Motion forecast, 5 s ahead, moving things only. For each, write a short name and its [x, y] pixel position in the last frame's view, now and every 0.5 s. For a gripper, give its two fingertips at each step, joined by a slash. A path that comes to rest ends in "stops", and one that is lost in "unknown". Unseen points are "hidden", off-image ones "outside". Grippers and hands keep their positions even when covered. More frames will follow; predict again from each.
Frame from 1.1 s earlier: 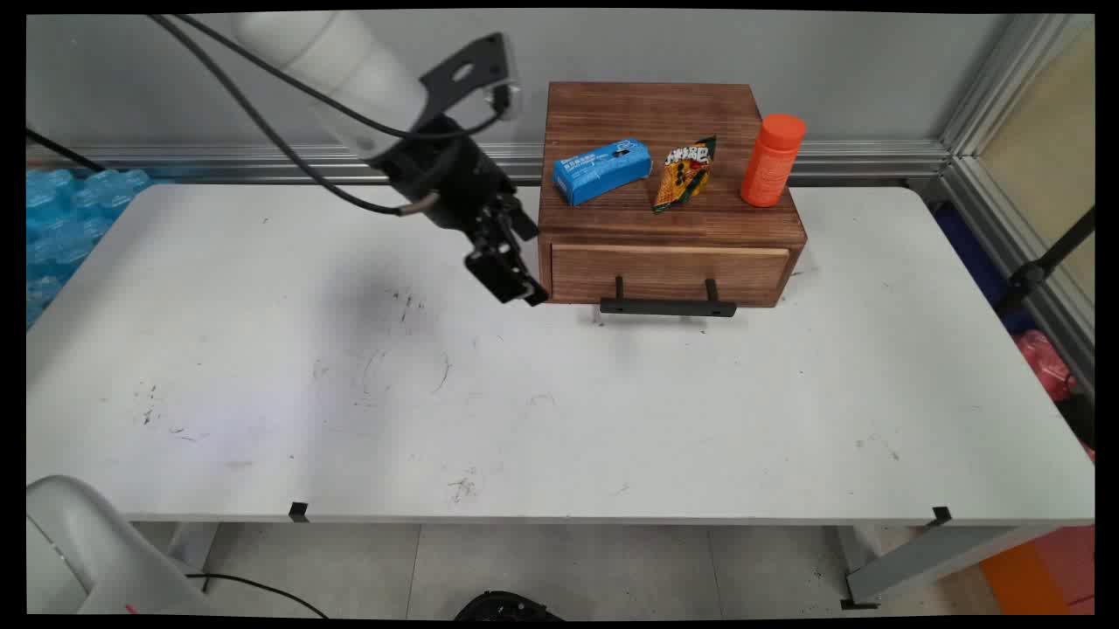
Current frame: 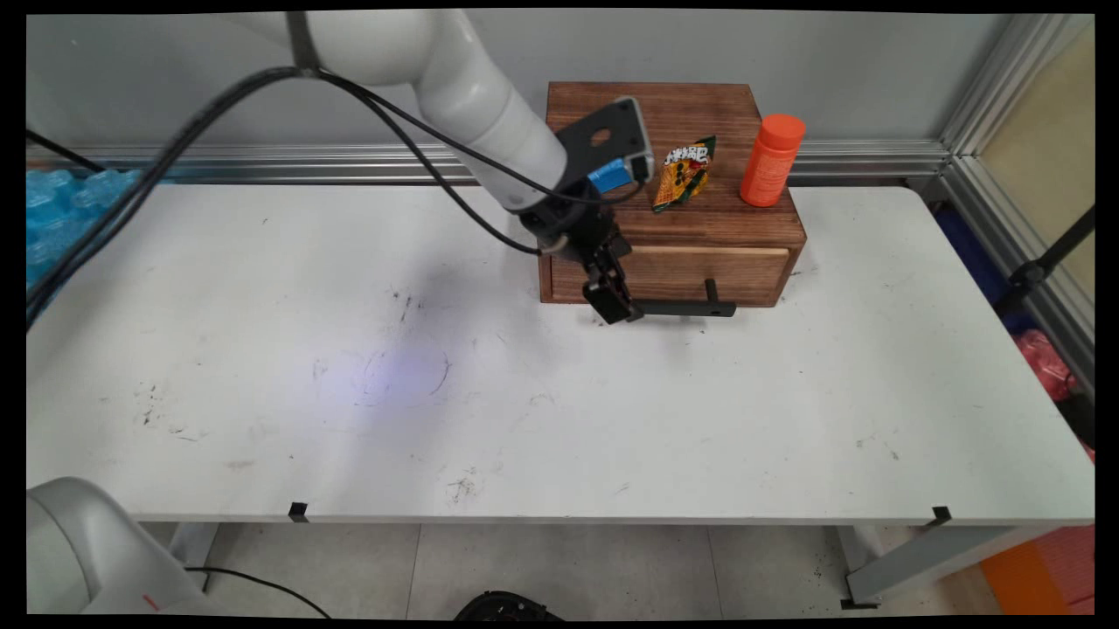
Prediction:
wooden drawer with black handle: [661, 224] [661, 224] [661, 224] [661, 224] [661, 224] [661, 224] [663, 231] [665, 246] [666, 262] [669, 278] [673, 298]
robot gripper: [631, 316]/[626, 253] [646, 330]/[640, 268] [658, 344]/[650, 281] [663, 357]/[654, 292] [663, 361]/[655, 296] [664, 365]/[657, 301] [664, 376]/[657, 311] [664, 398]/[657, 330] [661, 423]/[654, 351] [661, 449]/[654, 374] [662, 477]/[655, 399]

